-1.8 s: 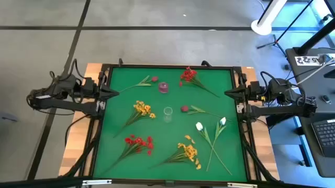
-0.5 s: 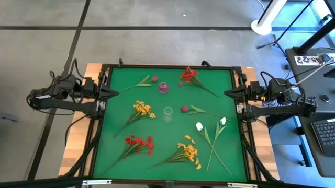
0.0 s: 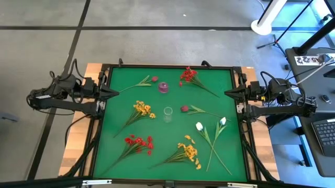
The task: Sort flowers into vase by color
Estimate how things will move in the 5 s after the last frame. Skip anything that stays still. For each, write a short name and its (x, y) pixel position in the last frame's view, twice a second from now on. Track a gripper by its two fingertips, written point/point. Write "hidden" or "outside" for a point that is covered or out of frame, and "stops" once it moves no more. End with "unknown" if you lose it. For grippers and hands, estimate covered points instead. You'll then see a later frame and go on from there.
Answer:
robot's left gripper: (119, 94)/(119, 94) (119, 94)/(119, 94) (129, 86)/(129, 86) (134, 85)/(134, 85) (121, 84)/(121, 84) (121, 95)/(123, 97) (114, 97)/(117, 101) (125, 113)/(128, 117) (127, 117)/(130, 121) (132, 115)/(133, 116) (133, 116)/(135, 121)

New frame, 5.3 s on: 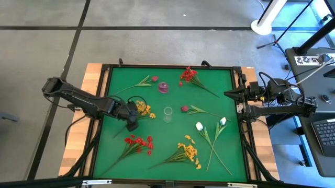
yellow flower bunch: (138, 114) (138, 114) (139, 113) (144, 106) (150, 97) (159, 93) (171, 93) (174, 98) (176, 93) (178, 89) (170, 91)
robot's left gripper: (132, 114)/(136, 121) (129, 116)/(134, 123) (132, 117)/(133, 118) (137, 103)/(137, 104) (143, 97)/(143, 97) (167, 99)/(167, 100) (174, 99)/(174, 100) (174, 105)/(174, 105) (173, 101)/(174, 105) (170, 100)/(170, 109) (161, 98)/(162, 108)

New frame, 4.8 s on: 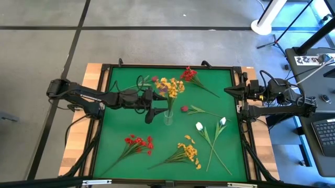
white tulip: (209, 141) (209, 141) (209, 141) (209, 141) (209, 141) (209, 141) (209, 141) (209, 141) (208, 139) (203, 127) (197, 116)
robot's left gripper: (167, 100)/(167, 109) (148, 96)/(149, 106) (141, 98)/(143, 108) (139, 94)/(142, 104) (139, 95)/(142, 104) (141, 100)/(143, 110) (143, 110)/(143, 120) (141, 121)/(138, 133) (133, 109)/(131, 120) (132, 104)/(131, 114) (132, 102)/(132, 111)
robot's right gripper: (224, 91)/(224, 90) (224, 91)/(224, 90) (214, 97)/(214, 96) (215, 113)/(216, 113) (210, 139)/(212, 136) (206, 144)/(211, 137) (205, 143)/(209, 139) (205, 145)/(208, 141) (207, 142)/(207, 142) (203, 135)/(203, 134) (195, 119)/(195, 119)

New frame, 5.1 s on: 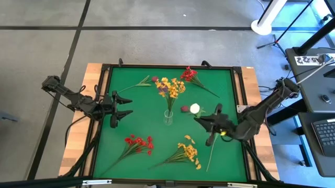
yellow flower bunch: (170, 91) (167, 96) (165, 101) (162, 108) (160, 114) (162, 116) stops
white tulip: (196, 113) (183, 108) (170, 103) (167, 104) (169, 109) (174, 114) (175, 118) stops
robot's right gripper: (194, 117)/(195, 117) (175, 106)/(175, 105) (165, 104)/(165, 104) (164, 107)/(164, 106) (167, 110)/(169, 104) (180, 114)/(183, 105) (197, 122)/(200, 115) (217, 137)/(225, 134) (216, 142)/(223, 140) (205, 129)/(211, 123) (200, 113)/(204, 107)

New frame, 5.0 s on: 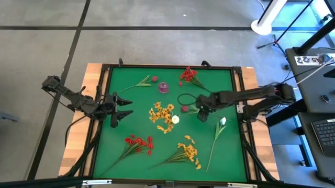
white tulip: (217, 136) (217, 136) (215, 140) (214, 147) stops
dark red tulip: (198, 111) (198, 111) (199, 110) (199, 98) (192, 73) (183, 59) (173, 59) (169, 60) (168, 61) (167, 63) (167, 69)
robot's left gripper: (132, 103)/(133, 112) (132, 104)/(133, 112) (132, 104)/(133, 112) (132, 104)/(133, 112) (132, 103)/(133, 111) (131, 98)/(132, 107) (131, 95)/(133, 104) stops
robot's right gripper: (200, 113)/(204, 107) (202, 116)/(204, 110) (203, 111)/(203, 110) (203, 102)/(203, 102) (190, 75)/(190, 75) (179, 62)/(179, 62) (170, 62)/(170, 62) (167, 63)/(167, 63) (166, 65)/(166, 65) (166, 65)/(166, 65) (165, 70)/(166, 67)

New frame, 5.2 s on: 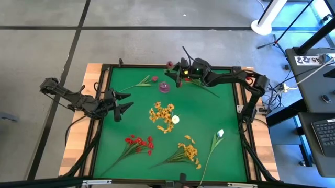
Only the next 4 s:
dark red tulip: (167, 72) (177, 75) (183, 78) stops
red flower bunch: (193, 79) (193, 79) (193, 79) (193, 79) (193, 80) (194, 78) (196, 69) (199, 55) (202, 41)
robot's left gripper: (131, 95)/(133, 103) (130, 94)/(133, 101) (130, 93)/(133, 101) (130, 93)/(133, 101) (130, 93)/(133, 101) (130, 93)/(133, 101) (130, 94)/(133, 101) (126, 81)/(130, 89) (147, 64)/(150, 71)
robot's right gripper: (165, 73)/(166, 67) (173, 76)/(176, 68) (190, 64)/(195, 56) (203, 73)/(210, 67) (198, 84)/(203, 79) (198, 86)/(201, 83) (200, 73)/(200, 73) (200, 49)/(200, 49) (198, 45)/(198, 45)

